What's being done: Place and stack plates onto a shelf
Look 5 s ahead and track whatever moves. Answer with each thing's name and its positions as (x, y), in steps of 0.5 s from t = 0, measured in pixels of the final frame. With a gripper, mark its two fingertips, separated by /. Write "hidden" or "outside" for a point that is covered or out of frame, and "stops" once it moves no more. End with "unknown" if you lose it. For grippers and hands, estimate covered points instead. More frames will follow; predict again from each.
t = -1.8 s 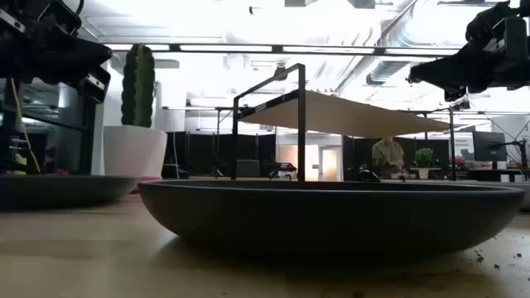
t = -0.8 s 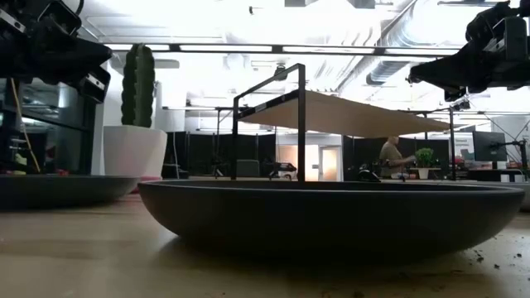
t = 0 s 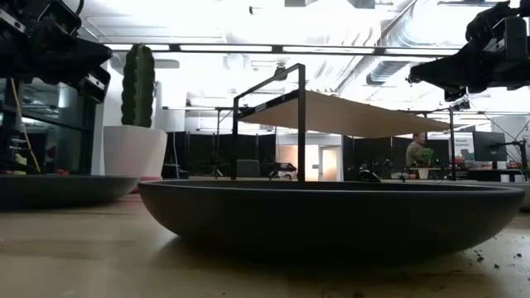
black plate: (331, 217) (331, 217) (331, 217) (331, 217) (331, 217) (331, 217) (333, 217) (335, 217) hidden (349, 47) (373, 91)
robot's right gripper: (410, 73)/(410, 73) (410, 72)/(410, 72) (410, 70)/(410, 70) outside outside/(400, 9) (422, 135)/(441, 147) (394, 193)/(413, 204) (402, 211)/(409, 216) (389, 6)/(389, 6) (394, 60)/(394, 60) (415, 88)/(415, 88)

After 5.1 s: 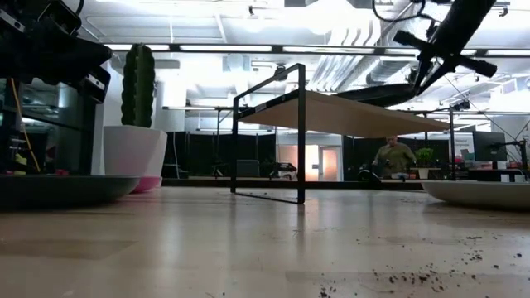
black plate: (374, 96) (389, 104) (390, 106) stops
robot's left gripper: (106, 52)/(106, 52) (106, 52)/(106, 52) (106, 52)/(106, 52) (106, 52)/(106, 52) (106, 52)/(106, 52) (106, 52)/(106, 52) (106, 52)/(106, 52) (106, 52)/(106, 52) (106, 52)/(106, 52) outside outside
robot's right gripper: (413, 93)/(413, 93) (419, 105)/(419, 105) (419, 116)/(419, 116) (421, 117)/(421, 117) (421, 117)/(421, 117) (414, 115)/(431, 120) (403, 85)/(425, 95) outside/(424, 16) outside outside outside

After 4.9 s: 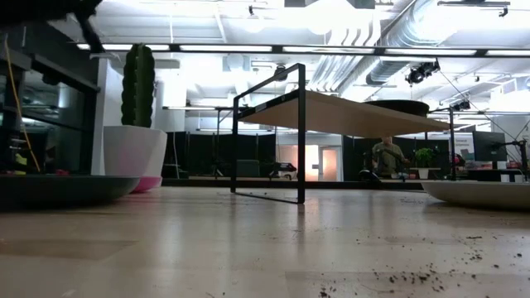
pink plate: (113, 185) (113, 185) (113, 185) (113, 185) (113, 185) (107, 185) (113, 151) (160, 76) (242, 35) (303, 52) (316, 70)
robot's left gripper: outside (163, 58)/(173, 43) (138, 134)/(155, 130) (129, 169)/(146, 173) (134, 180)/(151, 184) (141, 183)/(142, 183) (141, 152)/(142, 152) (184, 32)/(184, 32) outside (300, 45)/(300, 45) (307, 44)/(307, 44)

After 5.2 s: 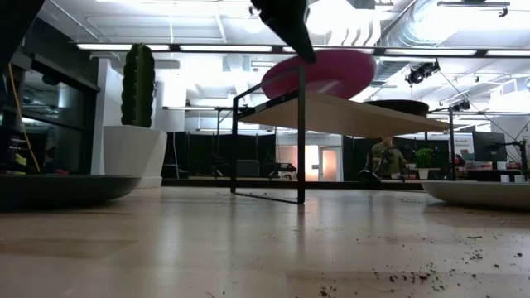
pink plate: (319, 76) (318, 81) (319, 90) stops
robot's left gripper: (309, 60)/(309, 60) (310, 63)/(309, 63) (307, 67)/(308, 66) (278, 17)/(283, 9) outside outside outside outside outside stops
robot's right gripper: outside outside outside outside outside outside outside (440, 11)/(449, 30) outside outside outside

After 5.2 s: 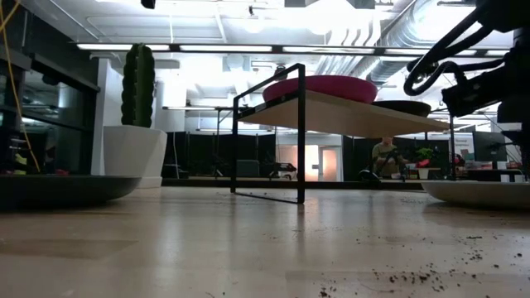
off-white plate: (492, 195) (492, 193) (491, 118) hidden hidden (319, 36) (321, 53) (327, 65) (322, 72) (322, 74) (320, 84)
robot's right gripper: outside outside outside outside outside (343, 10)/(343, 10) (342, 45)/(342, 45) (343, 49)/(343, 49) (340, 62)/(340, 62) (342, 62)/(341, 62) (351, 54)/(343, 54)

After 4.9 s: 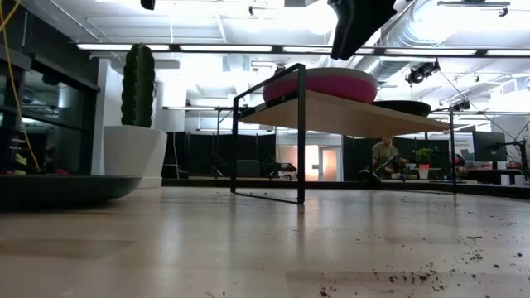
dark green plate: (53, 192) (53, 192) (53, 192) (53, 192) (53, 192) (53, 192) (53, 192) (64, 185) (115, 127) (189, 39) (281, 21)
robot's left gripper: outside outside outside outside (139, 76)/(145, 49) (97, 155)/(111, 146) (97, 188)/(111, 187) (99, 192)/(102, 192) (114, 87)/(114, 87) outside outside
robot's right gripper: (343, 60)/(336, 59) (411, 25)/(406, 34) outside outside outside outside outside outside outside outside outside

